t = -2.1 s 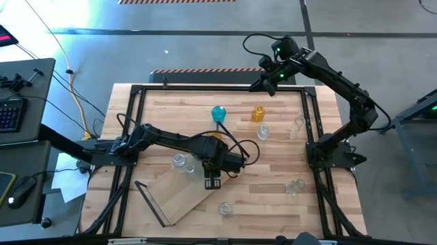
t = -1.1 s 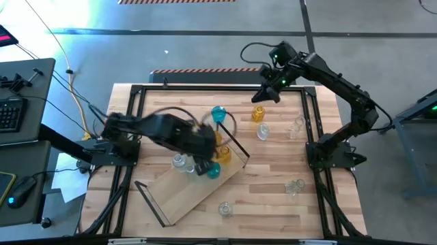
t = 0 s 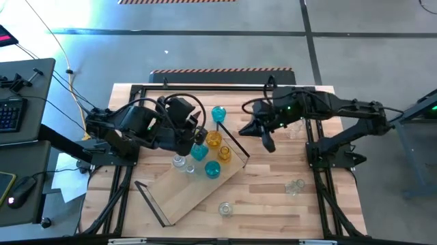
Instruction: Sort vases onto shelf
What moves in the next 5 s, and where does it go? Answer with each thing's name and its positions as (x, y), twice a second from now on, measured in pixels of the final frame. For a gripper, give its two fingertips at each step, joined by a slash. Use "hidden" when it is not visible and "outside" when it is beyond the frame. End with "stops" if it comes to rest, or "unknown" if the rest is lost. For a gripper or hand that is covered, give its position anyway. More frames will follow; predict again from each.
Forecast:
robot's left gripper: (195, 107)/(200, 111) (192, 104)/(196, 108) (184, 96)/(188, 101) (180, 94)/(184, 99) (177, 93)/(181, 98) (178, 93)/(181, 98) stops
robot's right gripper: (239, 134)/(239, 134) (215, 147)/(215, 147) (201, 159)/(201, 159) (209, 174)/(209, 174) (222, 172)/(222, 172) (220, 175)/(220, 175) (216, 170)/(216, 170) (214, 167)/(214, 167) (212, 166)/(212, 166) (211, 171)/(211, 171) (210, 166)/(210, 166)

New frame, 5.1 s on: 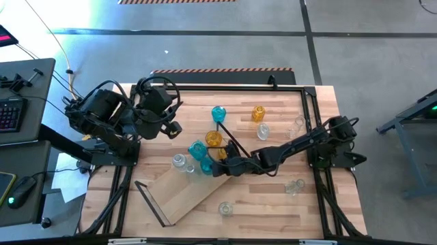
robot's left gripper: (179, 96)/(182, 101) (179, 97)/(183, 102) (169, 98)/(172, 103) (163, 93)/(167, 98) (166, 89)/(170, 94) (168, 84)/(172, 88) (169, 83)/(173, 87) (175, 84)/(179, 88) (172, 77)/(177, 80) stops
robot's right gripper: (209, 165)/(209, 165) (209, 165)/(209, 165) (206, 148)/(206, 148) (222, 96)/(222, 96) (225, 99)/(225, 99) (218, 111)/(218, 108) (218, 109)/(220, 105) (230, 95)/(233, 90) (246, 80)/(250, 75) (256, 73)/(260, 68) (255, 73)/(260, 68)

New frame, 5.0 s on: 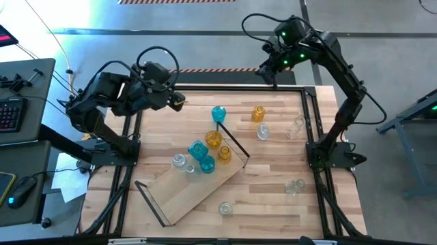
robot's left gripper: (172, 75)/(177, 78) (189, 85)/(194, 89) (212, 98)/(216, 102) (235, 91)/(238, 96) (231, 89)/(233, 93) (216, 104)/(217, 109) (206, 149)/(206, 154) (223, 193)/(222, 198) (233, 201)/(233, 206) (233, 212)/(233, 216) (231, 212)/(232, 217)
robot's right gripper: (255, 73)/(260, 68) (255, 73)/(260, 68) (255, 73)/(259, 68) (252, 68)/(256, 63) (247, 63)/(250, 56) (251, 87)/(251, 80) (255, 105)/(259, 99) (257, 110)/(261, 104) (264, 100)/(267, 93) stops

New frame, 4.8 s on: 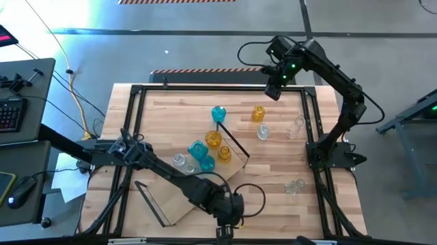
robot's left gripper: (231, 215)/(232, 220) (225, 205)/(226, 213) (225, 199)/(227, 209) (225, 200)/(227, 209) (225, 205)/(226, 210) (228, 207)/(228, 208) (225, 210)/(226, 211) (204, 197)/(205, 199) (202, 189)/(203, 190) stops

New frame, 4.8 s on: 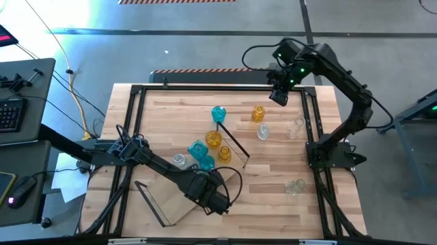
robot's left gripper: (203, 186)/(204, 188) (203, 185)/(205, 189) (203, 184)/(205, 189) (202, 185)/(205, 189) (203, 184)/(205, 189) (203, 183)/(205, 188) (206, 179)/(209, 184) (229, 209)/(232, 215) (227, 226)/(228, 227) (231, 208)/(231, 208) (222, 203)/(222, 203)

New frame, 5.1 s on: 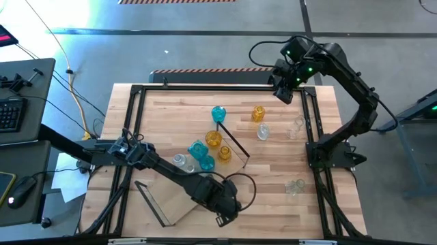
robot's left gripper: (220, 202)/(220, 202) (214, 198)/(214, 198) (209, 195)/(209, 195) (207, 194)/(207, 194) (209, 191)/(209, 191) (211, 195)/(211, 195) (219, 157)/(219, 157) (162, 96)/(162, 96) (131, 63)/(131, 63) (133, 85)/(133, 85) (139, 101)/(139, 101)
robot's right gripper: (274, 94)/(276, 88) (274, 94)/(276, 88) (274, 94)/(276, 88) (274, 94)/(276, 88) (274, 95)/(276, 88) (274, 95)/(276, 88) (274, 95)/(276, 88) (263, 93)/(267, 87) (243, 110)/(249, 107) (244, 117)/(251, 113) (272, 103)/(280, 99)

